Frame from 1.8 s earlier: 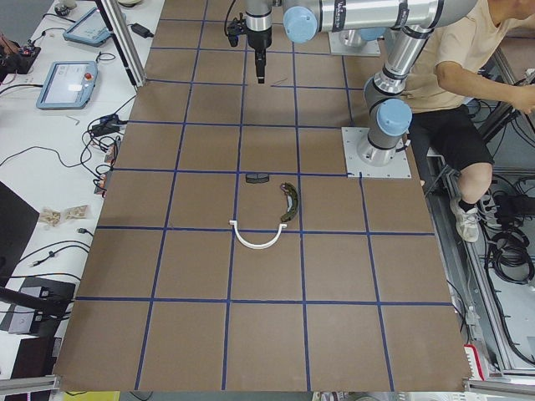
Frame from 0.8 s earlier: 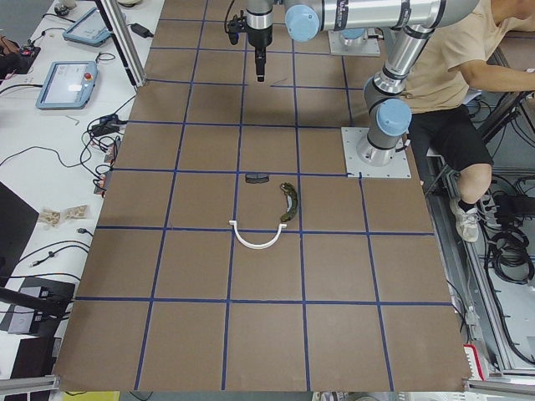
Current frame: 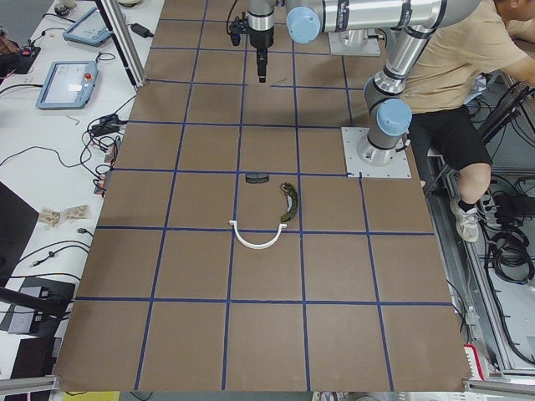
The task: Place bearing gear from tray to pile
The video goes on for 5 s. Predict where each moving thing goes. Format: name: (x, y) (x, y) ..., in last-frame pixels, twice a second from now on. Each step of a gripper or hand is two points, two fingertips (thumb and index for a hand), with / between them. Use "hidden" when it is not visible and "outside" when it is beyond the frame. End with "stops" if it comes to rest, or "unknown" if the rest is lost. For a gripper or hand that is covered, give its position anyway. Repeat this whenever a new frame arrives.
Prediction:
hand in image (person's right) on the left: outside outside (533, 110)/(530, 121) (533, 109)/(528, 122) (533, 109)/(526, 122) (532, 110)/(524, 123) (532, 112)/(522, 125) (532, 114)/(522, 126) (532, 112)/(524, 123) (533, 101)/(528, 113) (533, 94)/(531, 106)
robot's right gripper: outside outside outside outside outside (250, 27)/(250, 26) (262, 75)/(262, 73) (264, 84)/(264, 79) (248, 54)/(245, 42) (245, 20)/(243, 9) outside

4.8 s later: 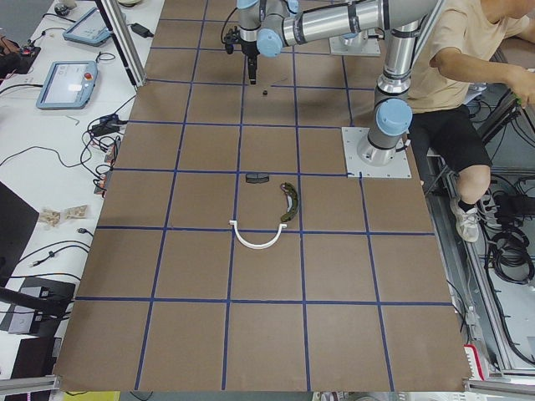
small black bearing gear: (265, 93) (265, 93) (265, 93) (265, 93) (265, 93) (262, 93) (253, 93) (245, 120) (246, 154) (252, 181) (256, 191)
robot's left gripper: (253, 85)/(254, 70) (257, 87)/(259, 73) (261, 96)/(263, 83) (264, 98)/(266, 86) (266, 97)/(267, 88) (265, 94)/(266, 90) (255, 92)/(256, 88) (242, 119)/(243, 114) (248, 160)/(249, 155) (254, 182)/(255, 177) (258, 192)/(259, 187)
robot's right gripper: (248, 1)/outside outside outside outside outside outside outside outside outside outside outside

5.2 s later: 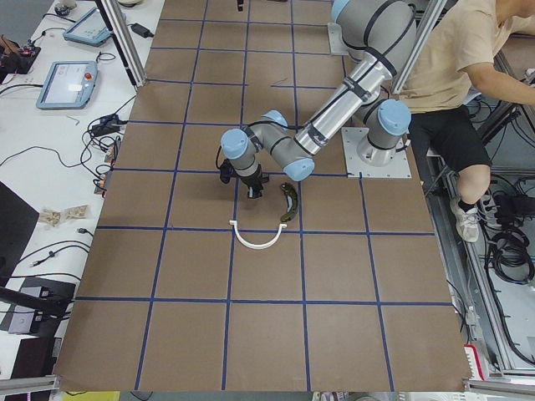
small black bearing gear: (241, 9) (249, 56) hidden hidden hidden hidden (272, 107) (272, 107) (272, 107) (270, 107) (263, 109)
hand in image (person's right) on the left: outside outside outside outside (526, 121)/(524, 131) (506, 125)/(503, 136) (487, 130)/(482, 140) (476, 123)/(471, 133) (466, 115)/(460, 126) (462, 109)/(456, 120) (479, 109)/(474, 121)
hand in image (person's left) on the right: outside outside outside outside outside outside outside outside outside (458, 120)/(453, 127) (472, 122)/(464, 127)
robot's left gripper: (260, 195)/(261, 190) (261, 197)/(262, 192) (259, 201)/(261, 184) (249, 181)/(253, 161) (245, 134)/(249, 117) (255, 108)/(259, 93) (268, 111)/(271, 96) (272, 110)/(274, 99) (272, 112)/(274, 102) (273, 110)/(274, 106) (263, 108)/(263, 104)
robot's right gripper: (241, 13)/(240, 10) (249, 58)/(249, 55) (263, 88)/(264, 84) (247, 69)/(247, 58) (234, 27)/(233, 17) (247, 0)/outside outside outside outside stops

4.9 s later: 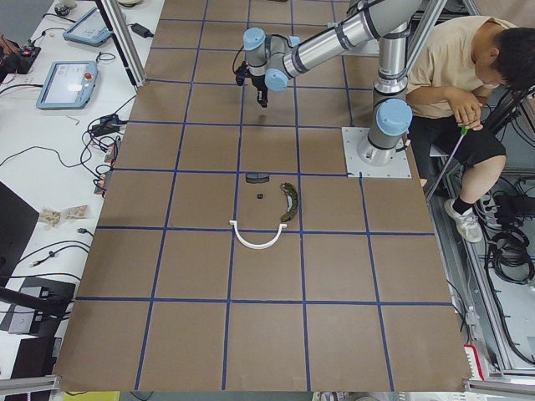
small black bearing gear: (264, 105) (255, 138) (248, 170) (249, 192) (254, 200) (257, 202) stops
hand in image (person's right) on the left: (479, 109)/(474, 122) (482, 106)/(479, 116) (484, 103)/(483, 111) (482, 101)/(482, 109) (485, 102)/(481, 109) (486, 103)/(482, 111) (487, 105)/(484, 113) (487, 105)/(484, 112) (487, 104)/(483, 111) (495, 101)/(495, 107) (513, 96)/(520, 99)
hand in image (person's left) on the right: (471, 122)/(464, 127) (473, 121)/(465, 127) (474, 120)/(466, 127) (475, 116)/(468, 124) (489, 113)/(481, 123) (489, 114)/(481, 123) (480, 118)/(472, 124) (476, 119)/(468, 125) (473, 119)/(464, 126) stops
robot's left gripper: (265, 108)/(266, 104) (247, 135)/(248, 130) (249, 173)/(250, 168) (251, 194)/(252, 189) (255, 204)/(256, 198) (259, 204)/(260, 198) (259, 204)/(261, 198) (261, 203)/(262, 198) (257, 207)/(261, 189) (242, 179)/(248, 159) (239, 130)/(245, 111)

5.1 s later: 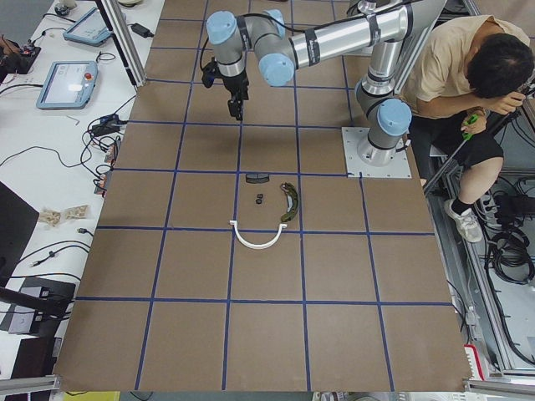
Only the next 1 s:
robot's left gripper: (240, 120)/(246, 101) (254, 88)/(260, 71) (269, 81)/(272, 64)

